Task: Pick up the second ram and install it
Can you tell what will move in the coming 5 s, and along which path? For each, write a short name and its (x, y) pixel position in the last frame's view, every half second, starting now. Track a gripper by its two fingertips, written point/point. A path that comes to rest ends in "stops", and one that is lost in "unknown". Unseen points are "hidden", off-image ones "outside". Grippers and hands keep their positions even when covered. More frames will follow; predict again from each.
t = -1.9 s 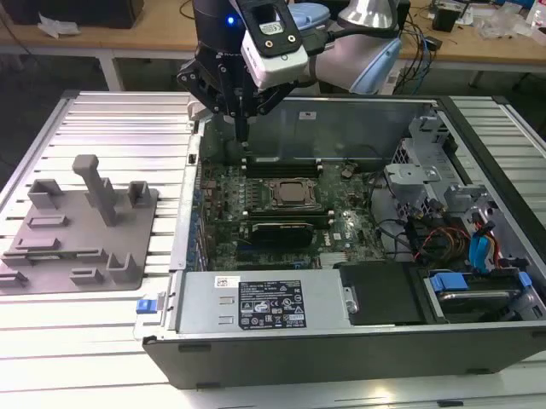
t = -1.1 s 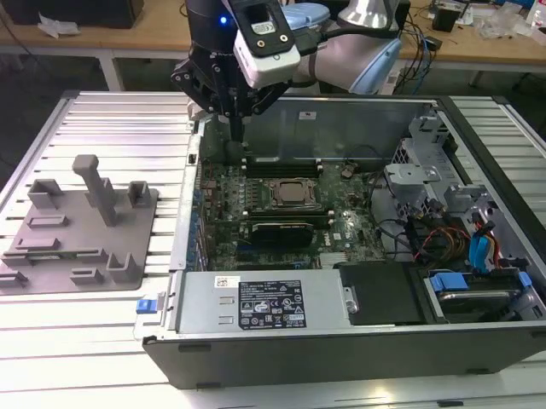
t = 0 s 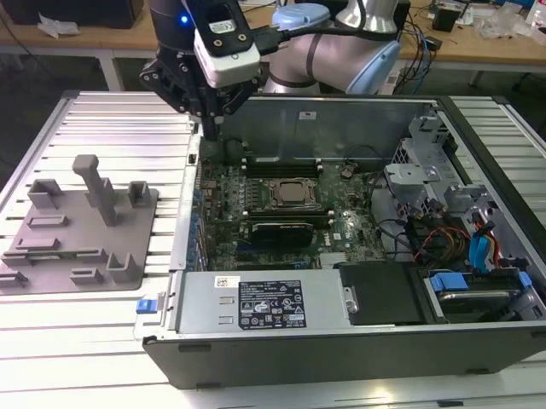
gripper: (212, 149)/(212, 149) (198, 149)/(198, 149) (190, 149)/(190, 149) (175, 150)/(175, 150) (155, 150)/(155, 150) (141, 150)/(141, 150) (117, 151)/(117, 151) (89, 155)/(89, 155) (76, 159)/(76, 159) (59, 164)/(59, 164) (38, 168)/(38, 168)

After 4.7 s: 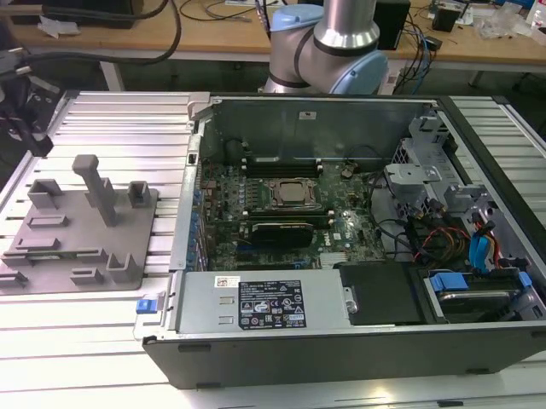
gripper: (49, 166)/(49, 166) (33, 170)/(33, 170) (22, 173)/(22, 173) (17, 176)/(17, 176) (17, 184)/(17, 184) (19, 192)/(19, 192) (24, 197)/(24, 197) stops

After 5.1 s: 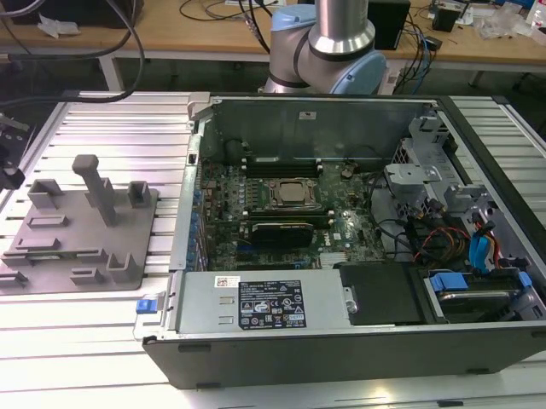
gripper: (24, 197)/(24, 197) (23, 197)/(23, 197) (22, 197)/(22, 197) (21, 198)/(21, 198) (20, 199)/(20, 199) (20, 200)/(20, 200) (19, 200)/(19, 200) (18, 202)/(18, 202) (17, 203)/(17, 203) (19, 204)/(19, 204) (26, 210)/(26, 210)

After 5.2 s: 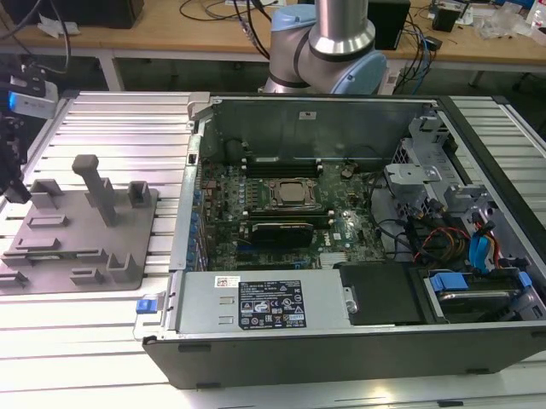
gripper: (29, 211)/(29, 211) (34, 217)/(34, 217) (39, 223)/(39, 223) (40, 227)/(40, 227) (42, 232)/(42, 232) (45, 238)/(45, 238) (47, 242)/(47, 242) (46, 249)/(46, 249) (46, 253)/(46, 253) (45, 256)/(45, 256) (47, 253)/(44, 260)

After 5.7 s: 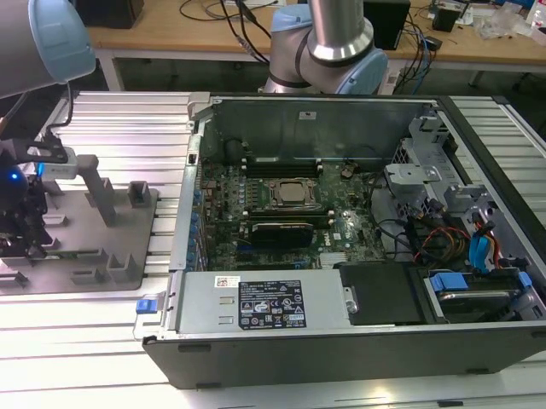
green RAM stick: (53, 255) (53, 255) (53, 255) (53, 255) (53, 255) (52, 254) (51, 252) (50, 250) (49, 249) (44, 240) (35, 226)
gripper: (48, 255)/(45, 265) (49, 258)/(45, 268) (50, 260)/(47, 270) (49, 262)/(48, 267) (49, 262)/(47, 267) (48, 263)/(47, 265) (48, 264)/(48, 264) (47, 263)/(47, 263) (43, 258)/(43, 258) (39, 252)/(39, 252) (33, 242)/(33, 242)

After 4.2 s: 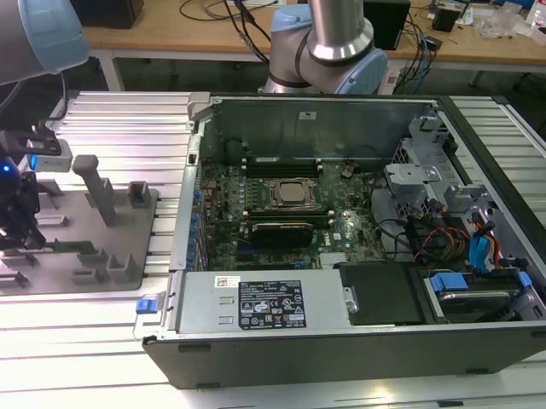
green RAM stick: (49, 248) (40, 234) (32, 220) (24, 206) (12, 191) (7, 173) (3, 151) (2, 130) (2, 119) stops
gripper: (42, 256)/(42, 256) (37, 249)/(37, 249) (29, 235)/(29, 235) (14, 215)/(14, 215) (2, 198)/(2, 198) outside outside outside outside outside outside

